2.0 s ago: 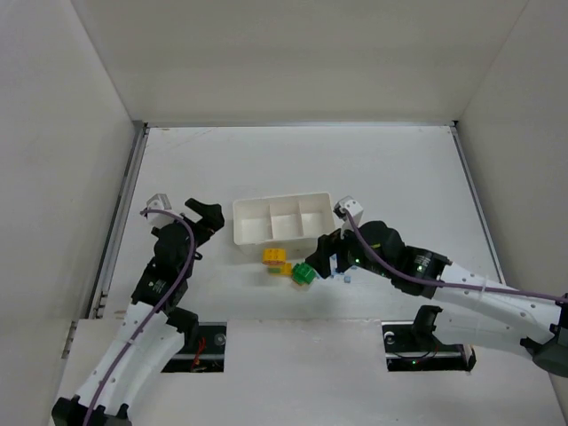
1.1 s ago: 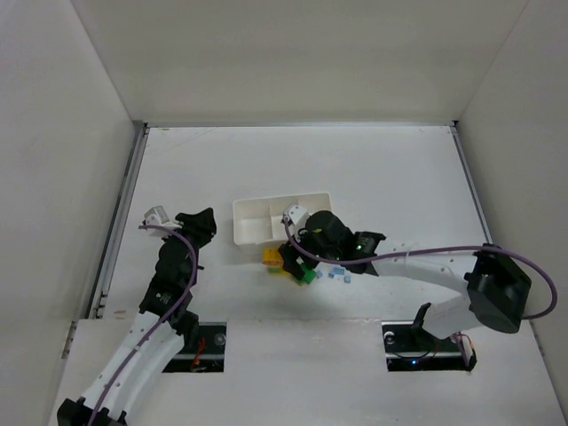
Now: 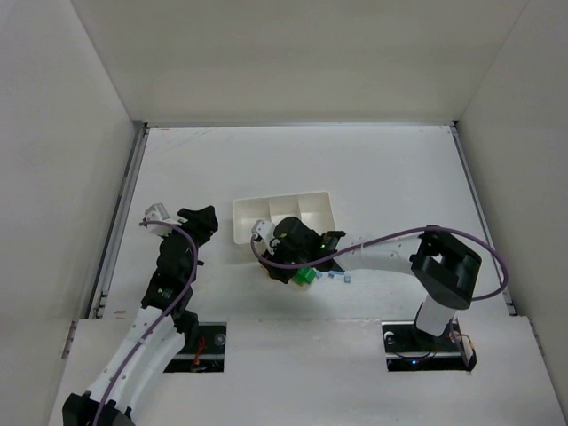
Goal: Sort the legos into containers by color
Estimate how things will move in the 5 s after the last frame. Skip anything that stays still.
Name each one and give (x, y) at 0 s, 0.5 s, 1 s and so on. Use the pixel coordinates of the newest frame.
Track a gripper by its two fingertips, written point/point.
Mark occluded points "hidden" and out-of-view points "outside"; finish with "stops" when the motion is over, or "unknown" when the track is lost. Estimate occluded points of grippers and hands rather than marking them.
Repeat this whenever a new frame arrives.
rounded yellow lego with orange print: hidden (261, 254) (254, 259) (249, 263) (246, 263) (245, 262) (249, 255) (262, 226) (267, 188) (265, 180) (265, 180)
long yellow lego: hidden (269, 272) (264, 276) hidden hidden hidden hidden (261, 247) (257, 216) (253, 208) (251, 207)
small yellow lego: hidden hidden hidden hidden hidden hidden hidden (261, 234) (262, 197) (259, 189) (259, 189)
small green lego: hidden (263, 267) hidden hidden hidden hidden hidden (259, 240) (258, 203) (255, 194) (255, 194)
small green lego: hidden (263, 270) hidden hidden hidden hidden hidden (258, 243) (256, 207) (253, 199) (252, 199)
robot's left gripper: (197, 216)/(210, 206) (196, 216)/(209, 207) (196, 217)/(209, 207) (195, 218)/(208, 208) (195, 219)/(208, 209) (194, 220)/(208, 210) (195, 220)/(208, 210) (207, 220)/(219, 212) (232, 225)/(244, 220) (247, 225)/(261, 221) (249, 218)/(262, 214)
robot's right gripper: (271, 276)/(277, 264) (266, 273)/(271, 263) (256, 277)/(262, 267) (254, 284)/(263, 268) (245, 282)/(254, 266) (248, 278)/(253, 269) (248, 274)/(254, 265) (257, 246)/(264, 238) (257, 208)/(266, 203) (252, 199)/(262, 195) (251, 199)/(261, 196)

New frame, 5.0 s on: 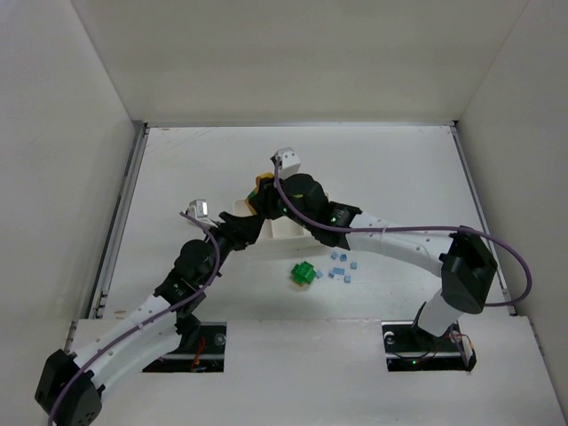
rounded yellow lego with orange print: (265, 180) (268, 182) (295, 177) (310, 186) (317, 182) (314, 181) (309, 183) (304, 189) (301, 195) stops
long yellow lego: (251, 207) (251, 209) (257, 210) (278, 211) (286, 223) (280, 219) (280, 219) (280, 219) (280, 219) hidden hidden
small yellow lego: (259, 189) (260, 191) (286, 186) (301, 193) (308, 189) (304, 187) (298, 189) (293, 196) (290, 203) stops
small green lego: (255, 194) (256, 195) (280, 189) (296, 196) (302, 193) (297, 191) (291, 191) (286, 199) (283, 206) stops
small green lego: (252, 199) (252, 200) (276, 192) (292, 200) (297, 195) (292, 193) (285, 194) (280, 202) (277, 210) stops
robot's left gripper: (249, 218)/(263, 214) (256, 217)/(261, 215) (258, 221)/(264, 219) (276, 215)/(282, 214) (275, 209)/(292, 206) (264, 205)/(275, 196) (266, 206)/(263, 188) (288, 214)/(279, 191) (287, 215)/(278, 195) (290, 213)/(284, 199) (292, 216)/(286, 200)
robot's right gripper: (251, 199)/(261, 196) (251, 201)/(260, 198) (275, 194)/(284, 191) (292, 202)/(301, 200) (299, 198)/(308, 197) (290, 195)/(296, 194) (283, 196)/(288, 197) (277, 207)/(281, 204) (275, 212)/(279, 209) (275, 212)/(278, 208) (275, 218)/(278, 212)

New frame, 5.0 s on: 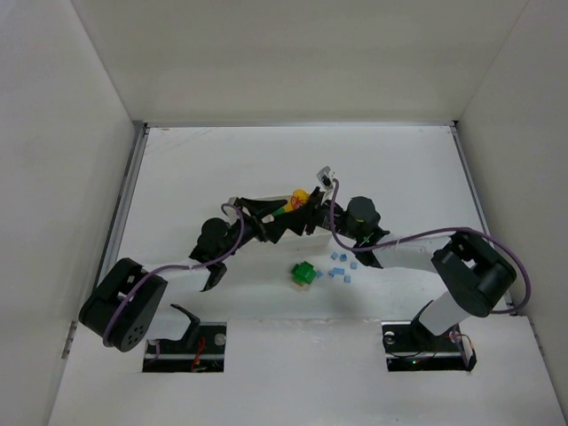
rounded yellow lego with orange print: (299, 199) (297, 203) (289, 203) (282, 205) (292, 220) (295, 224) (296, 223) (297, 220) (298, 218) (288, 229) (288, 229)
small yellow lego: (288, 207) (286, 208) (277, 207) (271, 209) (280, 223) (283, 225) (284, 223) (278, 218) (263, 207) (260, 206) (278, 212)
small green lego: (281, 210) (279, 211) (270, 210) (264, 212) (273, 224) (276, 227) (277, 223) (271, 212) (256, 202) (252, 201) (269, 205)
small green lego: (275, 213) (272, 214) (264, 212) (258, 214) (268, 225) (271, 227) (272, 222) (266, 211) (250, 201) (246, 200) (263, 203)
robot's left gripper: (292, 216)/(286, 200) (292, 214)/(286, 201) (279, 208)/(275, 199) (266, 206)/(260, 198) (280, 222)/(277, 214) (283, 225)/(281, 215) (289, 225)/(287, 215) (286, 224)/(284, 215) (264, 208)/(262, 200) (260, 209)/(260, 201) (278, 215)/(277, 206)
robot's right gripper: (275, 218)/(278, 212) (274, 217)/(279, 211) (272, 234)/(281, 220) (280, 235)/(290, 218) (285, 225)/(294, 214) (288, 222)/(293, 216) (288, 219)/(293, 214) (289, 219)/(294, 213) (291, 208)/(297, 204) (284, 202)/(298, 196) (268, 221)/(280, 209)

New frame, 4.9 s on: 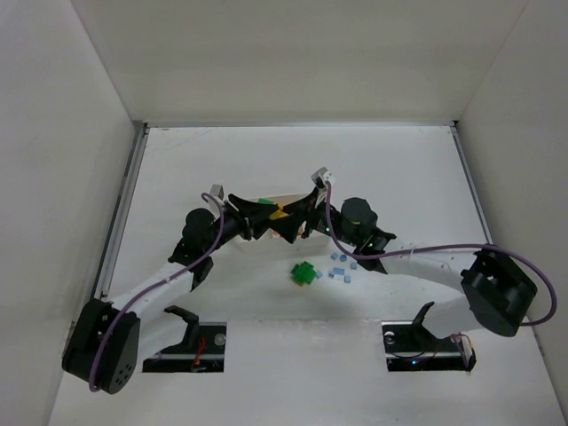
small yellow lego: (278, 212) (277, 212) (276, 216) (283, 215) (286, 214) (287, 214) (289, 210) (293, 224) hidden hidden hidden
small green lego: (269, 205) (269, 205) (269, 217) (274, 217) (278, 214) (279, 213) (261, 206) (269, 211) (278, 216) (278, 219) (282, 218)
small green lego: (263, 203) (264, 203) (264, 218) (268, 217) (272, 213) (273, 211) (255, 204) (263, 209) (272, 214) (271, 221) (275, 220)
robot's left gripper: (277, 215)/(277, 206) (279, 215)/(279, 207) (278, 217)/(278, 205) (277, 217)/(277, 205) (278, 217)/(278, 209) (276, 216)/(276, 208) (259, 209)/(260, 201) (267, 215)/(268, 207) (277, 223)/(278, 214) stops
robot's right gripper: (268, 222)/(281, 208) (274, 215)/(280, 209) (274, 217)/(280, 212) (281, 218)/(287, 214) (284, 218)/(289, 213) (286, 218)/(291, 213) (286, 215)/(292, 210) (273, 220)/(288, 207) (273, 222)/(281, 214) (276, 222)/(282, 216) (279, 223)/(285, 217)

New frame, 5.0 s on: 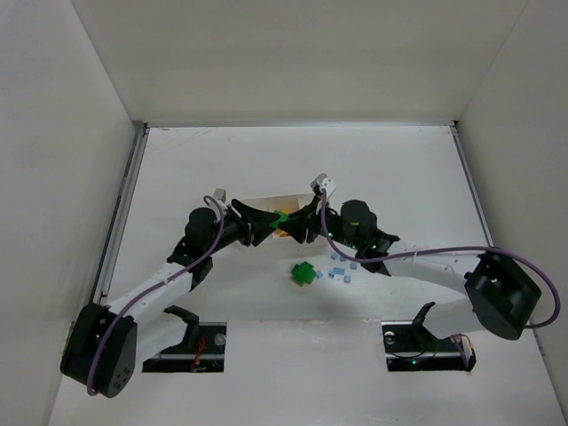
small green lego: (282, 218) (282, 219) (279, 216) (258, 237) (258, 237) (258, 237) (258, 237) (258, 237) hidden hidden (258, 237)
small green lego: (275, 220) (271, 218) (247, 208) (240, 208) (257, 212) hidden hidden hidden hidden hidden hidden
large green lego: (304, 273) (304, 273) (304, 273) (304, 273) (304, 273) (304, 273) hidden hidden hidden hidden (302, 225)
flat yellow lego: (300, 281) (300, 281) (300, 281) (300, 281) (300, 281) (300, 281) hidden hidden hidden hidden (294, 231)
robot's left gripper: (277, 224)/(278, 215) (274, 223)/(276, 215) (247, 212)/(248, 204) (240, 214)/(242, 207) (254, 219)/(261, 213) (247, 220)/(262, 212) (252, 217)/(267, 210) (249, 225)/(263, 218) (252, 230)/(267, 224) stops
robot's right gripper: (279, 223)/(285, 217) (281, 224)/(287, 217) (275, 220)/(281, 215) (256, 222)/(270, 212) (293, 245)/(311, 235) (298, 275)/(320, 260) (290, 284)/(311, 266) (293, 285)/(310, 270) (291, 285)/(310, 268) (292, 283)/(308, 268) (293, 243)/(312, 234)

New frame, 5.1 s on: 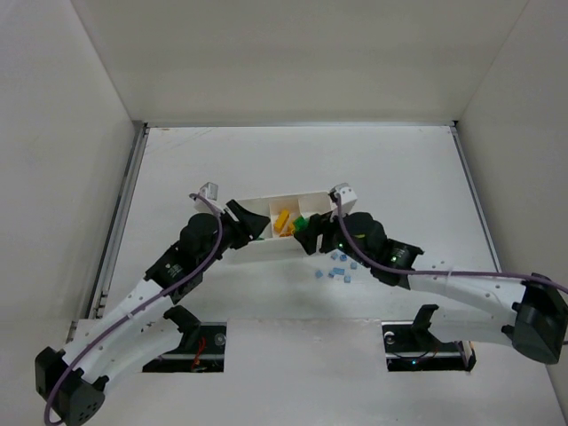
large green lego: (302, 225) (304, 204) (300, 199) (295, 200) (295, 201) (309, 199) (310, 205) (308, 212) (303, 221) stops
flat yellow lego: (294, 231) (292, 210) (287, 206) (282, 207) (281, 208) (277, 199) (284, 209) (290, 220) stops
robot's left gripper: (256, 224)/(268, 218) (270, 211)/(275, 196) (281, 208)/(277, 189) (286, 206)/(281, 191) (286, 204)/(283, 194) (274, 202)/(273, 193) (286, 206)/(289, 198) (277, 207)/(287, 196) (282, 213)/(294, 206) (291, 214)/(295, 212) (290, 213)/(293, 212)
robot's right gripper: (296, 233)/(314, 225) (296, 210)/(308, 204) (292, 207)/(300, 198) (286, 211)/(293, 201) (286, 209)/(294, 199) (300, 205)/(307, 194) (301, 216)/(312, 207) (300, 220)/(311, 211) (293, 228)/(307, 220) (289, 230)/(303, 222) (290, 231)/(304, 222)

